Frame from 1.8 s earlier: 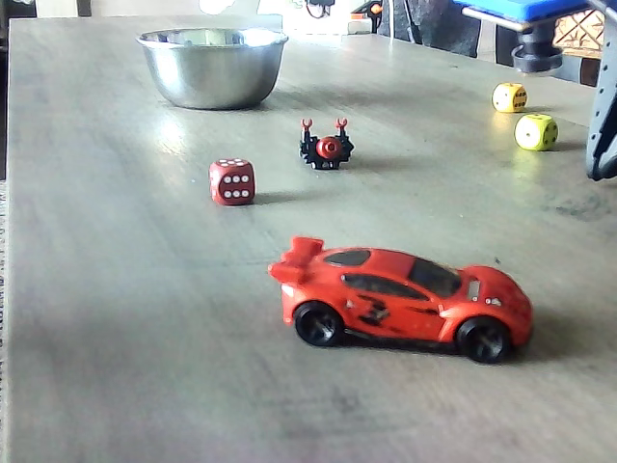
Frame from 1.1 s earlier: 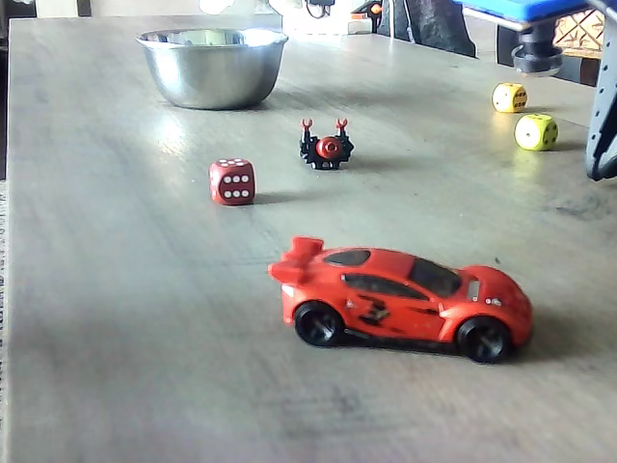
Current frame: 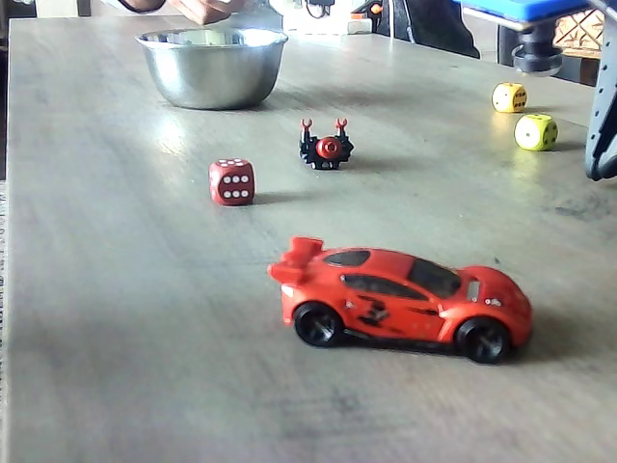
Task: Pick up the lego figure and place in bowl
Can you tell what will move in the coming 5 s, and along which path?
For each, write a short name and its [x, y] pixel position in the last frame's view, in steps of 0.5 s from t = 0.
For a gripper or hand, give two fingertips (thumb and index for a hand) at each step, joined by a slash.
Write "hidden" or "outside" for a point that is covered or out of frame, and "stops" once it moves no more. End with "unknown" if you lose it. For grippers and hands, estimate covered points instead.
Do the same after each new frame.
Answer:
gripper: [595, 178]/[607, 176] [538, 140]/[545, 143] [432, 11]/[439, 13] [371, 10]/[377, 12] [310, 10]/[316, 12] [259, 10]/[265, 12] [250, 10]/[255, 12] [348, 47]/[353, 45] [368, 47]/[374, 45] [344, 52]/[351, 50] [324, 63]/[348, 60]

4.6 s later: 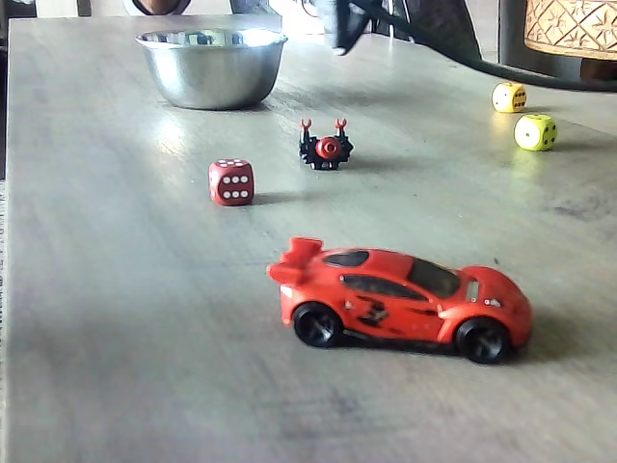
black and red lego figure: [326, 147] [326, 147] [326, 147] [326, 147] [326, 147] [326, 147] [326, 147] [326, 147] [327, 147] [342, 141] [327, 94]
gripper: [338, 54]/[345, 51] [320, 65]/[349, 62] [302, 76]/[353, 74] [283, 87]/[358, 85] [314, 95]/[387, 88] [273, 113]/[346, 110] [277, 134]/[349, 127] [281, 154]/[353, 145] [291, 173]/[362, 157] [314, 170]/[362, 159] [300, 119]/[344, 111]
human hand: outside outside outside outside outside [150, 11]/[136, 3] [145, 12]/[123, 2] [140, 14]/[111, 1] [141, 17]/[113, 4] [140, 17]/[112, 3] outside

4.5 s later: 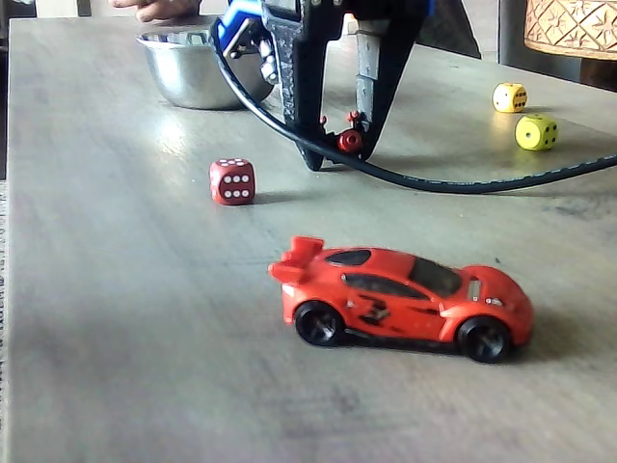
black and red lego figure: [342, 141] [327, 94] [312, 48] [300, 11] hidden hidden hidden hidden hidden hidden hidden
gripper: [314, 170]/[362, 159] [300, 119]/[344, 111] [286, 68]/[325, 63] [275, 28]/[310, 24] outside outside outside outside outside outside outside

